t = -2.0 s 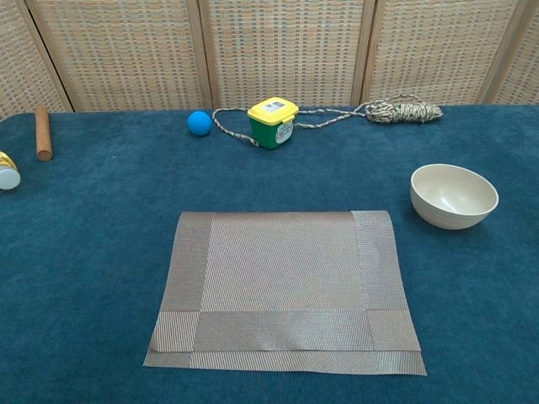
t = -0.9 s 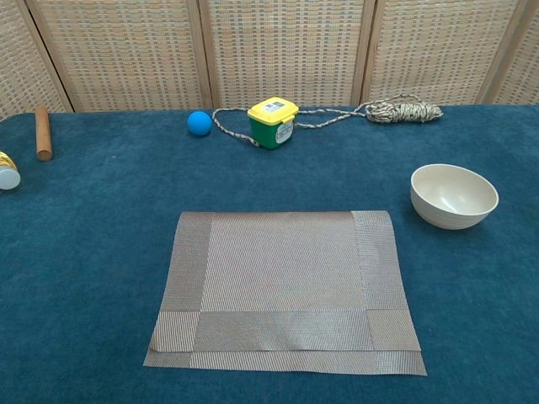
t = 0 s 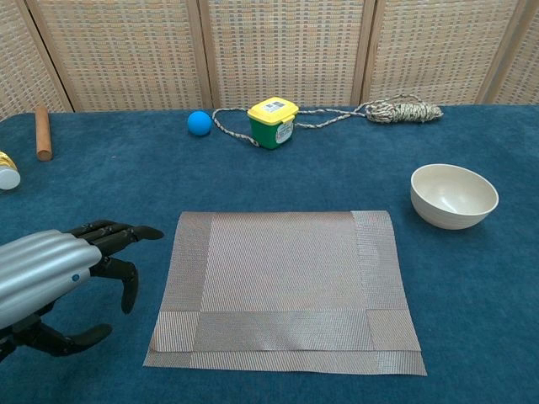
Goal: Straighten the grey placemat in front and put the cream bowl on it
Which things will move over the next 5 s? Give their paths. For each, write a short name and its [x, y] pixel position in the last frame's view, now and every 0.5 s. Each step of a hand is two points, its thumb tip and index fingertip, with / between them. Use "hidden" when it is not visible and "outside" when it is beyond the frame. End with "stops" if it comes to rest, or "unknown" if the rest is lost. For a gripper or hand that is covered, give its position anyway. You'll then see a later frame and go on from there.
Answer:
grey woven placemat: [285, 295] [285, 295] [285, 295] [286, 294] [286, 293] [283, 292] [279, 282] [277, 268] [278, 254] [282, 255] [283, 251]
left robot hand: [110, 328]/[126, 312] [135, 342]/[148, 327] [151, 348]/[160, 337] [159, 347]/[163, 341] [160, 343]/[162, 340] [158, 285]/[159, 281] [163, 188]/[164, 184] [171, 124]/[173, 120] [177, 97]/[181, 93] [168, 113]/[175, 92] [165, 123]/[174, 75]

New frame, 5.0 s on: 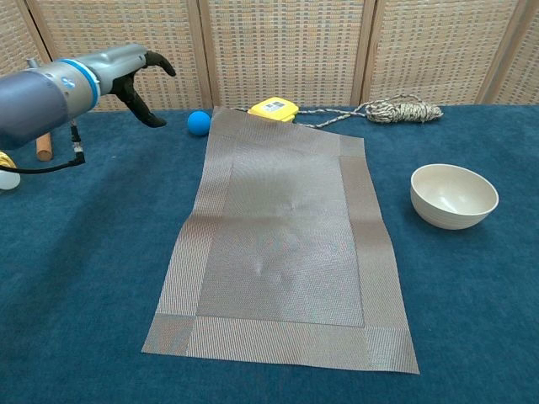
cream bowl: [454, 196] [454, 196] [454, 196] [454, 196] [454, 196] [454, 196] [451, 194] [434, 189] [424, 168] [433, 134] [497, 121]
left robot hand: [165, 123]/[174, 75] [34, 166]/[54, 73] outside outside outside outside outside outside outside outside outside
right robot hand: outside outside outside outside [527, 237]/[504, 189] [477, 242]/[462, 201] [454, 234]/[457, 206] [429, 218]/[435, 193] [420, 196]/[425, 168] [426, 160]/[432, 131] [478, 143]/[484, 112]

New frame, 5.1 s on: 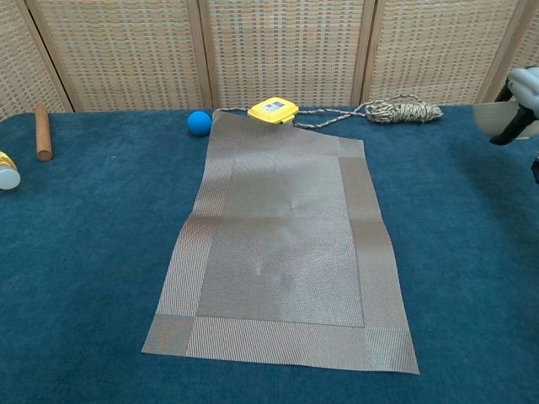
cream bowl: [513, 120] [533, 136] [536, 148] [537, 162] [537, 167] stops
right robot hand: [491, 141]/[497, 109] [522, 156]/[526, 125] [537, 162]/[537, 135] outside [519, 190]/[509, 110] [477, 264]/[448, 164] [430, 356]/[377, 232] [411, 390]/[362, 259] [399, 391]/[358, 263] [388, 365]/[357, 251] [387, 351]/[359, 246]

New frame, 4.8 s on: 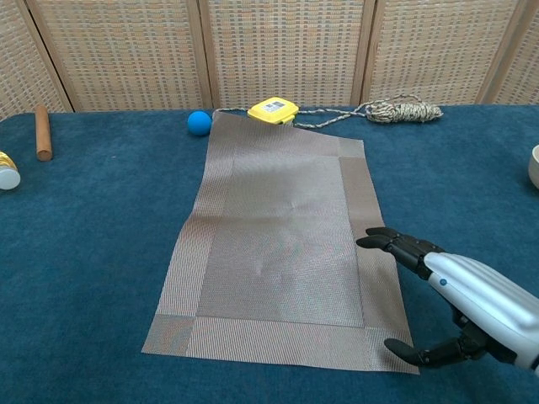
grey woven placemat: [283, 251] [283, 251] [283, 250] [278, 243] [277, 242] [277, 242] [279, 240] [327, 240] [389, 235] [413, 234] [416, 235]
right robot hand: [385, 342]/[357, 242] [391, 365]/[361, 251] [393, 378]/[362, 257] [380, 323]/[359, 224] [375, 306]/[366, 264] [374, 307]/[378, 296] [384, 303]/[395, 297] [467, 248]/[476, 240] [530, 189]/[532, 179] outside outside

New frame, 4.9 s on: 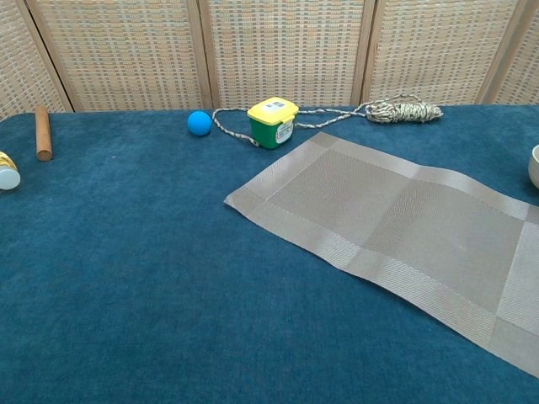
grey woven placemat: [416, 235] [416, 235] [416, 235] [416, 235] [417, 235] [418, 235] [416, 236] [383, 252] [327, 279] [300, 303] [307, 313]
left robot hand: outside [141, 183]/[186, 109] [171, 196]/[215, 130] [210, 210]/[250, 150] [239, 209]/[270, 168] [265, 200]/[276, 186] [260, 201]/[266, 194] [221, 213]/[228, 206] [156, 272]/[165, 265] [125, 336]/[134, 330] [131, 375]/[137, 370]

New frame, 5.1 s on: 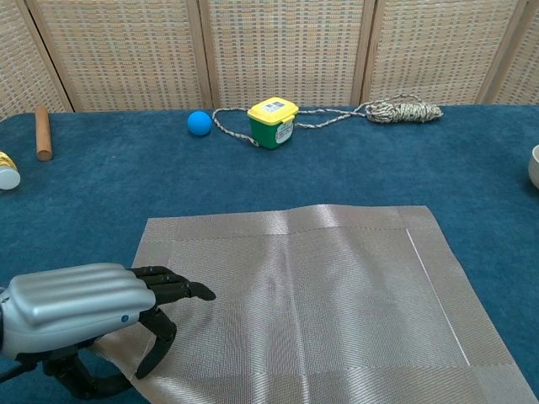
cream bowl: [536, 167] [536, 167] [536, 167] [536, 167] [536, 167] [536, 167] [536, 168] [534, 168] [529, 163] [506, 168] [447, 208]
left robot hand: [133, 381]/[139, 376] [91, 391]/[204, 290] [29, 289]/[104, 173] outside outside outside outside outside outside outside outside
right robot hand: outside outside outside outside outside outside outside outside outside [507, 208]/[513, 175] [453, 256]/[457, 219]

